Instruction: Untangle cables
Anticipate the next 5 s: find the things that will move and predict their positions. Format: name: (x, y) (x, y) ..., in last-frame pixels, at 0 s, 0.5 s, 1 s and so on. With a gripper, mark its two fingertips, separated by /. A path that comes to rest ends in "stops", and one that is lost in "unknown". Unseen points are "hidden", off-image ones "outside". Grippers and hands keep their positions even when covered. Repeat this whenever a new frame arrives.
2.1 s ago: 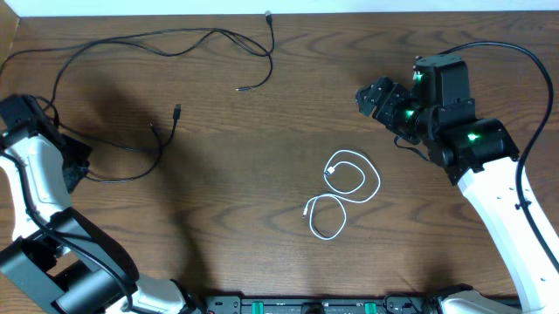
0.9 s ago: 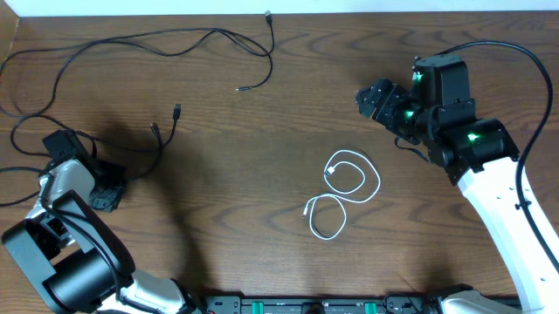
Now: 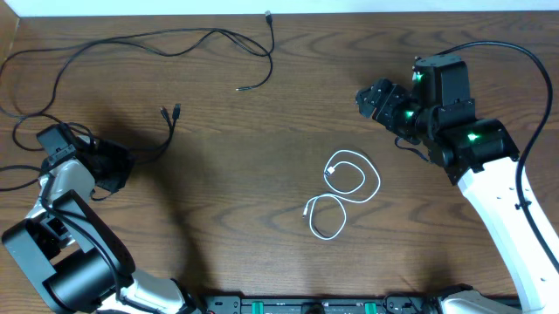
short black cable: (97, 143) (97, 143) (97, 143) (97, 143) (95, 145) (93, 148) (93, 148) (91, 149) (88, 153) stops
robot's left gripper: (134, 158)/(134, 157) (100, 122)/(101, 121) (111, 122)/(112, 119) (100, 129)/(102, 127) (96, 140)/(97, 139) (87, 145)/(88, 143) (69, 125)/(70, 124) (79, 136)/(80, 135) (71, 147)/(72, 146) (45, 128)/(51, 119) (153, 119)/(169, 92)
robot's right gripper: (360, 94)/(389, 113) (359, 91)/(389, 110) (360, 92)/(389, 111) (355, 94)/(384, 112) (353, 96)/(382, 113) (353, 95)/(382, 113) (353, 96)/(382, 113) (353, 96)/(382, 114) (354, 101)/(383, 118) (352, 99)/(388, 120) (374, 129)/(416, 145)

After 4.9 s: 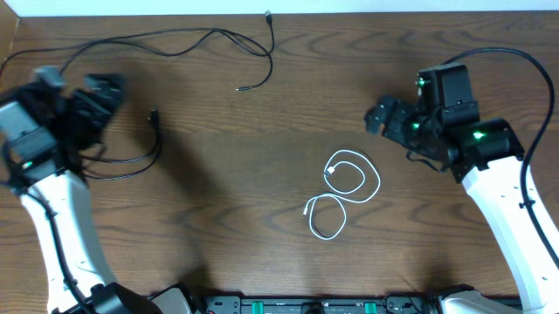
white cable: (341, 192) (340, 191) (339, 190) (337, 189) (349, 151) (350, 142) (348, 155) (355, 161) (360, 166) stops
robot's left gripper: (113, 106)/(129, 79) (219, 154)/(247, 138) (239, 166)/(275, 162) (236, 165)/(273, 162) (244, 166)/(280, 161) (268, 156)/(298, 156) (287, 127)/(314, 137) (309, 132)/(334, 147) (304, 145)/(331, 157) (309, 150)/(336, 161) (308, 151)/(335, 163)
robot's right gripper: (369, 116)/(409, 135) (367, 157)/(408, 170) (362, 179)/(386, 190) (367, 181)/(367, 181) (361, 115)/(361, 115) (367, 98)/(367, 98) (366, 106)/(367, 106) (354, 109)/(354, 111) (403, 115)/(408, 124) (402, 172)/(426, 192) (385, 181)/(398, 193)

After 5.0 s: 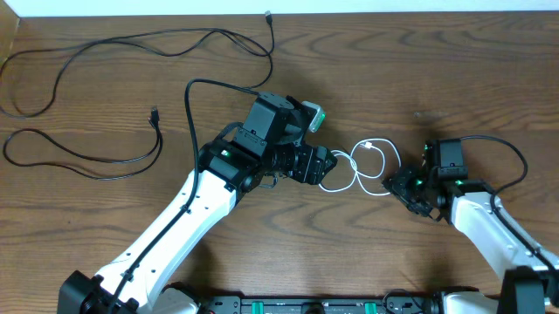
white cable: (360, 166) (355, 161) (353, 148) (346, 151) (340, 160) (331, 165) (298, 167) (259, 169) (213, 173) (155, 192) (119, 210)
robot's left gripper: (308, 151)/(335, 163) (307, 152)/(335, 164) (321, 150)/(344, 170) (337, 147)/(360, 174) (331, 136)/(353, 157) (344, 146)/(347, 148) (324, 125)/(326, 126) (287, 116)/(288, 117) (196, 130)/(197, 129) (116, 160)/(117, 158) (66, 196)/(66, 194)
robot's right gripper: (385, 181)/(398, 193) (381, 171)/(381, 171) (357, 117)/(357, 117) (343, 116)/(343, 116) (341, 118)/(341, 118) (335, 122)/(335, 122) (356, 106)/(352, 118) (362, 115)/(364, 136) (368, 127)/(379, 151) (373, 131)/(386, 155) (375, 132)/(388, 155)

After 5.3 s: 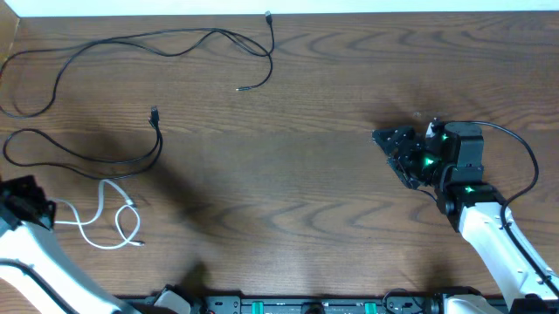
white cable: (98, 216) (64, 220) (42, 223) (40, 222) (40, 222) (39, 222) stops
robot's left gripper: (32, 201)/(31, 199) outside outside outside outside (10, 230)/(12, 222) outside/(3, 204) outside outside/(0, 195) (1, 216)/(2, 215) outside
robot's right gripper: (375, 133)/(388, 156) (375, 133)/(388, 157) (377, 135)/(391, 159) (377, 137)/(391, 162) (377, 140)/(391, 166) (376, 144)/(391, 169) (376, 146)/(391, 171) (376, 150)/(391, 175) stops

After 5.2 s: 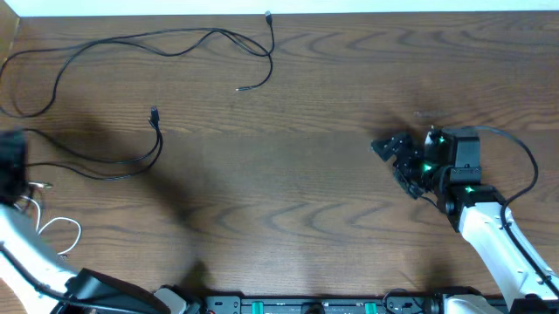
robot's left gripper: (25, 154)/(25, 127) (184, 128)/(209, 112) (171, 162)/(211, 157) (155, 189)/(205, 184) stops
robot's right gripper: (374, 141)/(393, 168) (393, 135)/(419, 156) (426, 156)/(462, 173) (442, 165)/(481, 185) (442, 165)/(481, 186) (442, 165)/(481, 186) (441, 168)/(480, 188) (450, 173)/(490, 195) (430, 170)/(479, 174) (421, 172)/(470, 173) (424, 174)/(473, 175)

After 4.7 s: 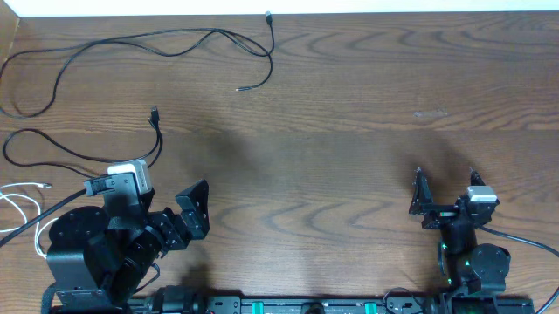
robot's left gripper: (156, 190)/(205, 184) (156, 190)/(205, 184) (156, 190)/(205, 184) (156, 190)/(205, 184) (156, 190)/(205, 184) (156, 190)/(205, 184) (156, 193)/(206, 187) (169, 208)/(217, 205) (176, 204)/(221, 206) (183, 189)/(226, 193) (186, 178)/(228, 184)

